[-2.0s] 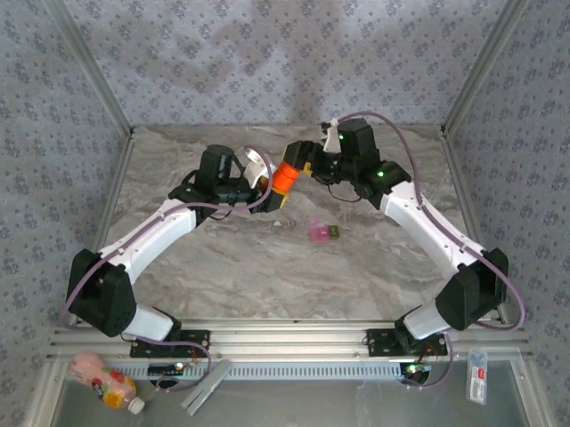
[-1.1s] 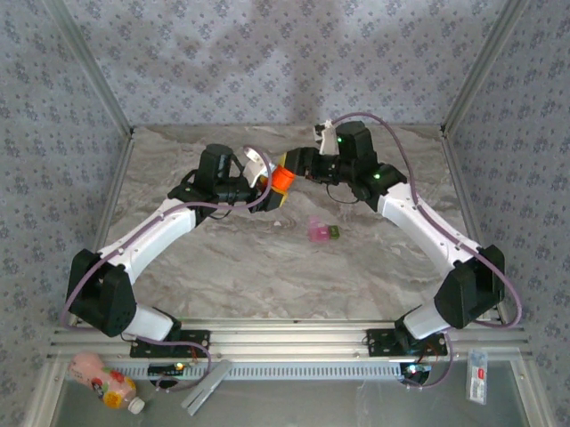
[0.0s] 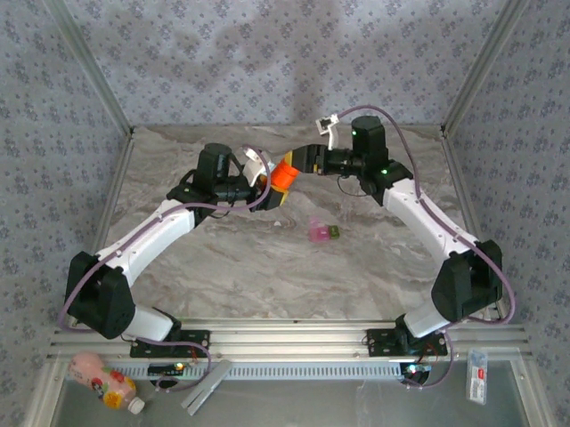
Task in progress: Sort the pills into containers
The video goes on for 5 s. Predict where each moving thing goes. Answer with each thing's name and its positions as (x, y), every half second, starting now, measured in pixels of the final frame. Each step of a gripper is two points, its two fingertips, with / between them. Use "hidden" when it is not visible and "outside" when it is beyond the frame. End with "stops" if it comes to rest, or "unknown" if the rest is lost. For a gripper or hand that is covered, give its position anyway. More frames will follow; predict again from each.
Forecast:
robot's right gripper: (287, 157)/(297, 158) (297, 148)/(312, 159) (282, 159)/(298, 170) (283, 163)/(293, 169) (284, 162)/(288, 161) (296, 149)/(307, 153) (289, 152)/(306, 163) (282, 159)/(297, 168) (281, 161)/(291, 162) (283, 160)/(289, 158) (287, 164)/(292, 162)

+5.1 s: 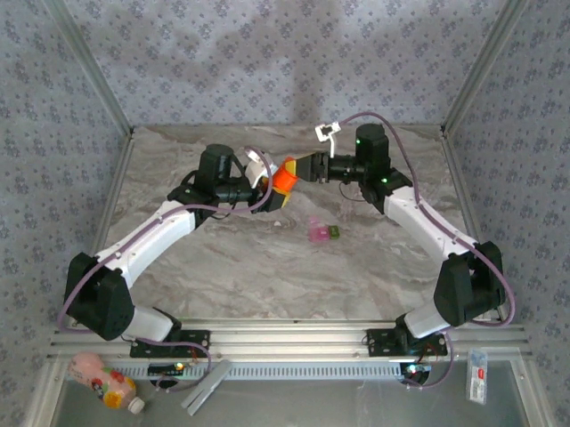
robot's right gripper: (288, 165)/(293, 163) (285, 165)/(292, 163) (284, 164)/(293, 163) (296, 146)/(312, 153) (287, 154)/(305, 164) (283, 158)/(300, 167) (284, 161)/(295, 167) (284, 162)/(292, 161) (287, 165)/(292, 162) (289, 166)/(296, 162) (296, 149)/(310, 153)

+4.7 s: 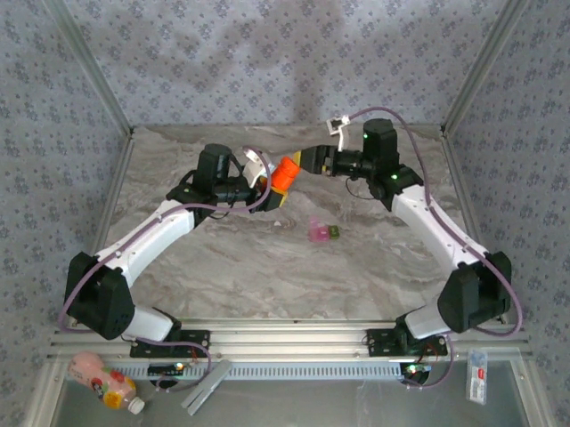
orange pill bottle: (280, 181) (280, 181) (280, 182) (279, 183) (279, 183) (279, 182) (275, 182) (271, 181) (269, 180) (267, 180) (264, 184)
orange bottle cap: (289, 165) (289, 165) (289, 165) (288, 165) (288, 165) (309, 154) (342, 168) (359, 191) (364, 204) stops
robot's left gripper: (279, 183)/(286, 194) (279, 182)/(286, 194) (279, 182)/(286, 194) (279, 182)/(286, 194) (279, 182)/(286, 194) (279, 181)/(287, 193) (276, 184)/(284, 195) (271, 181)/(280, 192) (269, 180)/(279, 191) (267, 180)/(277, 191) (265, 181)/(274, 193)
robot's right gripper: (294, 157)/(305, 157) (294, 154)/(308, 160) (284, 156)/(299, 162) (279, 157)/(294, 162) (282, 163)/(291, 165) (297, 149)/(307, 150) (350, 164)/(363, 168) (360, 190)/(374, 193) (358, 200)/(375, 205) (358, 194)/(386, 204) (381, 172)/(408, 186)

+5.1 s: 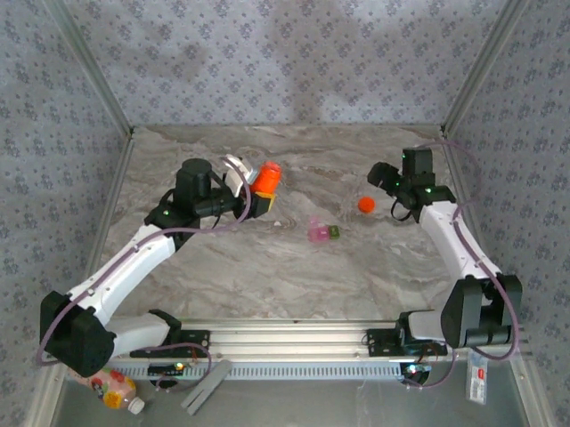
orange pill bottle: (264, 184) (269, 203) (275, 209) (275, 210) (274, 210) (274, 212) (274, 213) (274, 214) (273, 218) (271, 234) (276, 248)
pink and green pill organizer: (322, 232) (322, 232) (322, 232) (320, 233) (317, 234) (307, 237) (301, 239) stops
robot's left gripper: (264, 184)/(274, 196) (267, 205)/(277, 215) (270, 211)/(280, 221) (270, 212)/(280, 222) (270, 212)/(280, 221) (270, 214)/(280, 223) (270, 215)/(280, 224) (270, 216)/(280, 225) (269, 220)/(279, 228) (265, 238)/(274, 246) (270, 253)/(279, 261)
robot's right gripper: (376, 174)/(398, 187) (343, 206)/(357, 215) (337, 215)/(348, 223) (330, 222)/(340, 227) (324, 225)/(332, 230) (314, 227)/(322, 232) (308, 230)/(316, 234) (304, 233)/(314, 238) (304, 223)/(319, 231) (309, 228)/(324, 231) (303, 231)/(318, 233)

